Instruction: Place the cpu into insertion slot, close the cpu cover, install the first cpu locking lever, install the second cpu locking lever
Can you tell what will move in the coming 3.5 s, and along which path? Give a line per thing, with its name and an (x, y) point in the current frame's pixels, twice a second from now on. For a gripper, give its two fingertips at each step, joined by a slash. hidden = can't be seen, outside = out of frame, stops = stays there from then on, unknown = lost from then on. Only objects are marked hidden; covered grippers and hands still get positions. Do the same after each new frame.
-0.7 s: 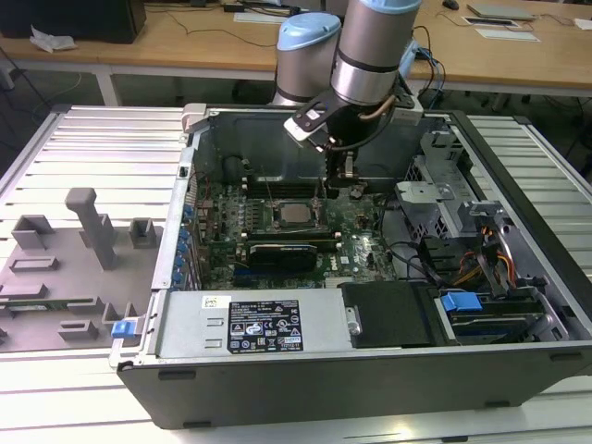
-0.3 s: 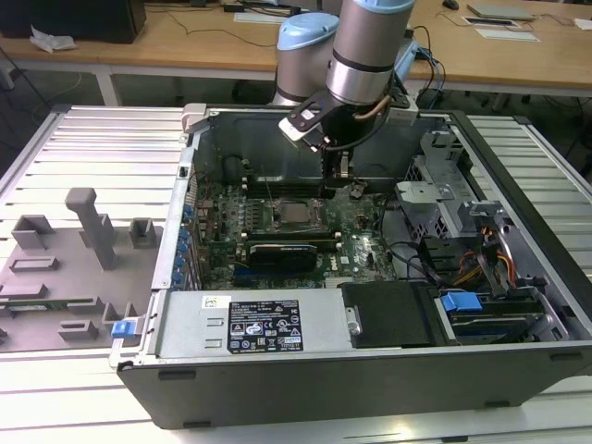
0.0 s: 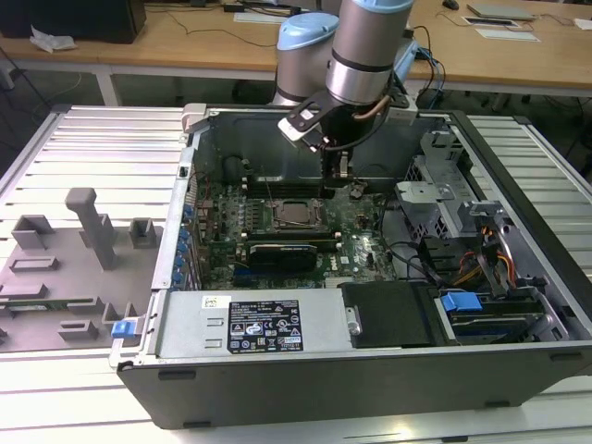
gripper: (328, 197)/(328, 196) (326, 197)/(326, 197) (317, 200)/(317, 199) (304, 205)/(304, 205) stops

